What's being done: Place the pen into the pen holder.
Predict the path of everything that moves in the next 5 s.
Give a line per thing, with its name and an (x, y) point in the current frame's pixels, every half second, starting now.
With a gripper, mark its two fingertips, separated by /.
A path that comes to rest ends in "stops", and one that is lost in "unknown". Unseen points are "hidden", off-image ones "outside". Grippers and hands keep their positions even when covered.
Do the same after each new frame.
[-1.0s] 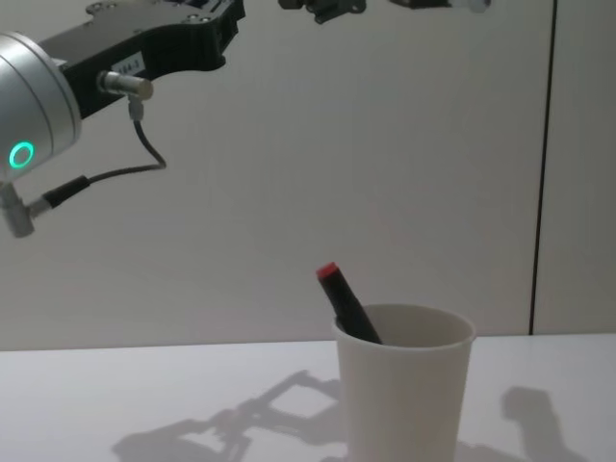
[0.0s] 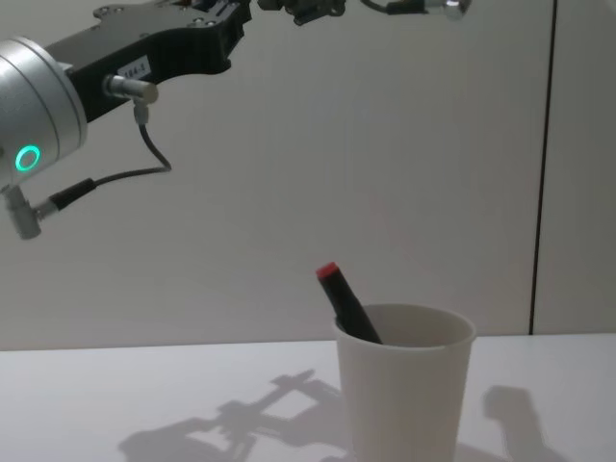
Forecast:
black pen: hidden hidden hidden hidden hidden hidden hidden hidden hidden (468, 22) (435, 94)
left gripper: (260, 0)/(244, 0) (260, 0)/(244, 0) (260, 0)/(244, 0) (260, 0)/(244, 0) (260, 0)/(244, 0) (262, 0)/(242, 0) (285, 0)/(208, 0) (293, 0)/(189, 0) (254, 0)/(141, 0) (197, 0)/(87, 0) outside
right gripper: (244, 0)/(279, 0) (250, 0)/(281, 0) (257, 0)/(283, 0) (265, 0)/(284, 0) (274, 0)/(283, 0) (274, 0)/(283, 0) (274, 0)/(283, 0) outside outside (477, 13)/(487, 12) (429, 77)/(441, 73)

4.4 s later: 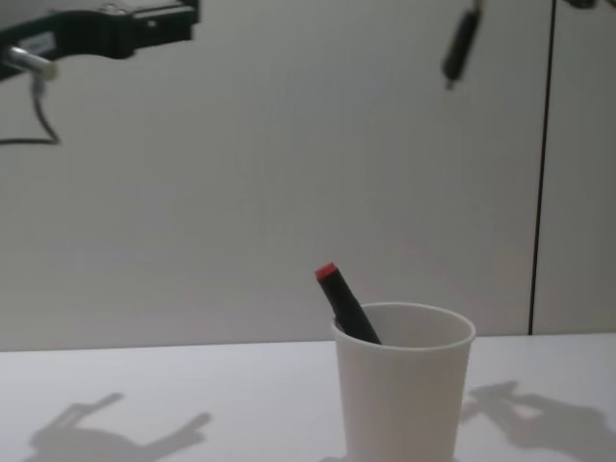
black pen: (475, 8) (442, 79) (409, 151) (376, 222) (350, 267) (354, 324) hidden hidden hidden hidden hidden
left gripper: (197, 0)/(87, 0) outside outside outside outside outside outside outside outside outside (85, 75)/(0, 24)
right gripper: (486, 0)/(497, 0) (439, 64)/(450, 61) (391, 128)/(404, 122) (344, 192)/(357, 183) (307, 221)/(325, 214) (282, 219)/(318, 210) (276, 209)/(332, 194) (358, 138)/(425, 118) (526, 50)/(559, 34) outside outside

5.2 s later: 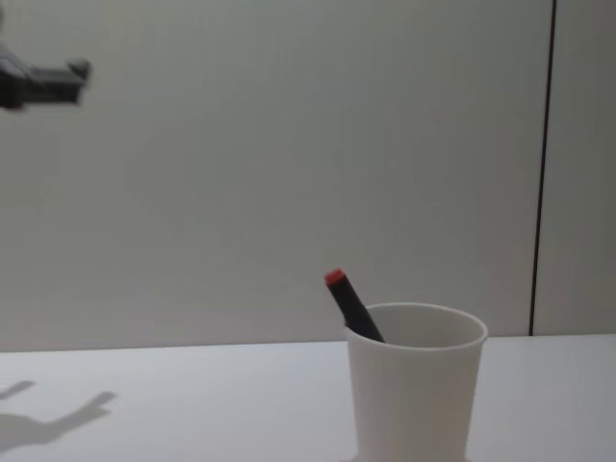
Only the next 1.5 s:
left gripper: (85, 75)/(0, 24) (164, 132)/(77, 88) (243, 190)/(154, 152) (307, 236)/(216, 203)

